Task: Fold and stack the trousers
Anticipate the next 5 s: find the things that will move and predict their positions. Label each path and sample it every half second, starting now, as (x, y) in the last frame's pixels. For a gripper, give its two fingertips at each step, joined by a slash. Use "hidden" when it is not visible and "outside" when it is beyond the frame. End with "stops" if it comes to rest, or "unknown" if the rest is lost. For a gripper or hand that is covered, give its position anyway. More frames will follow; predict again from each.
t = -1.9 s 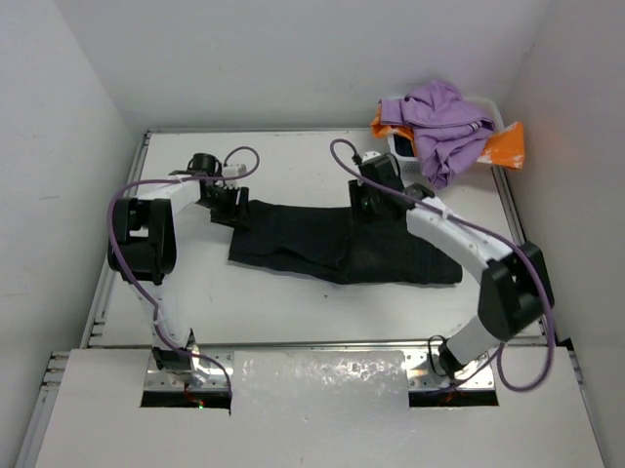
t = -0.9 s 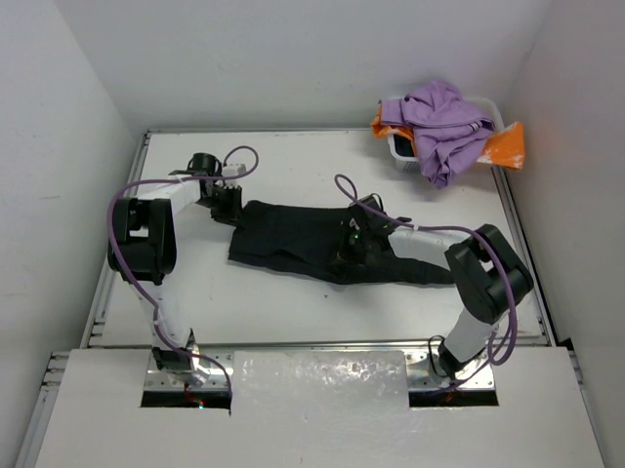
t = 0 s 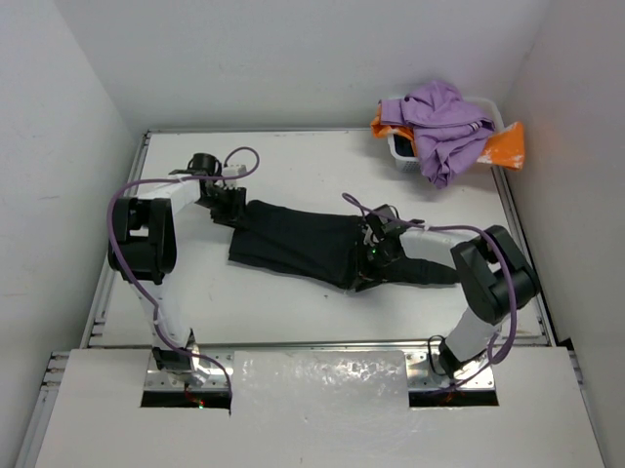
black trousers: (337, 249) (338, 249) (338, 247) (339, 241) (340, 240) (340, 240) (336, 239) (303, 218) (325, 224) (360, 232) (387, 230)
robot's left gripper: (239, 226)/(247, 227) (250, 193)/(251, 193) (263, 219)/(263, 219) (258, 210)/(259, 210) (228, 182)/(241, 184) (232, 233)/(245, 233) (243, 240)/(243, 240) (218, 187)/(218, 187) (298, 188)/(298, 188) (368, 210)/(368, 210) (387, 190)/(387, 190)
robot's right gripper: (350, 287)/(355, 288) (341, 238)/(342, 237) (330, 275)/(330, 275) (333, 269)/(333, 269) (352, 231)/(362, 233) (441, 238)/(459, 247) (447, 253)/(465, 262) (415, 262)/(430, 268) (409, 242)/(424, 249) (412, 244)/(428, 251) (442, 234)/(462, 241)

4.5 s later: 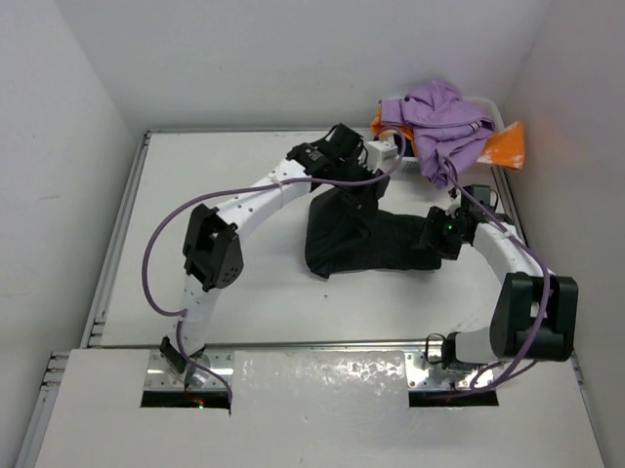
black trousers: (363, 233) (389, 229) (385, 227) (359, 219) (357, 221) (370, 231) (370, 232) (372, 239) (379, 242) stops
robot's left gripper: (375, 209)/(375, 209) (386, 190)/(386, 190) (384, 184)/(384, 184) (387, 181)/(387, 181) (389, 190)/(389, 190) (404, 221)/(413, 241) (341, 189)/(347, 202) (309, 238)/(318, 248) (306, 244)/(315, 254) (313, 200)/(326, 213) (306, 223)/(323, 234)
robot's right gripper: (413, 246)/(429, 254) (449, 227)/(469, 235) (440, 256)/(450, 260) (385, 240)/(394, 244) (414, 227)/(431, 240) (451, 220)/(471, 233) (419, 195)/(438, 200) (414, 268)/(414, 268) (431, 274)/(431, 274) (450, 238)/(456, 241) (436, 261)/(442, 265)

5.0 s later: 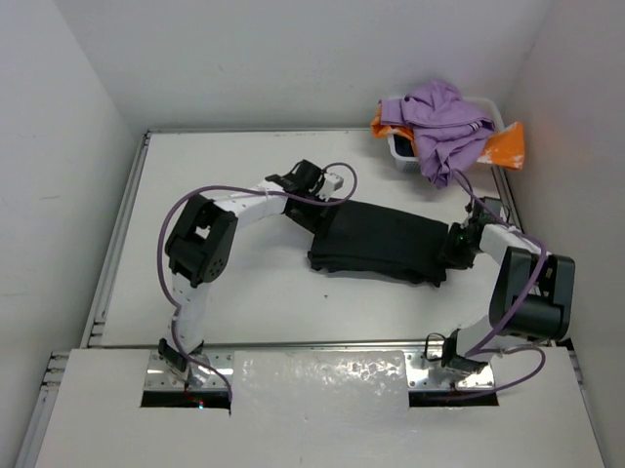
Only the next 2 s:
black trousers: (379, 242) (344, 231) (332, 228) stops
robot's left gripper: (306, 223)/(323, 234) (268, 225)/(287, 233) (237, 219)/(257, 225) (211, 204)/(234, 207) (180, 206)/(204, 206)
robot's right gripper: (436, 261)/(442, 265) (403, 248)/(406, 249) (386, 237)/(394, 239) (444, 205)/(472, 218) (478, 219)/(505, 239)

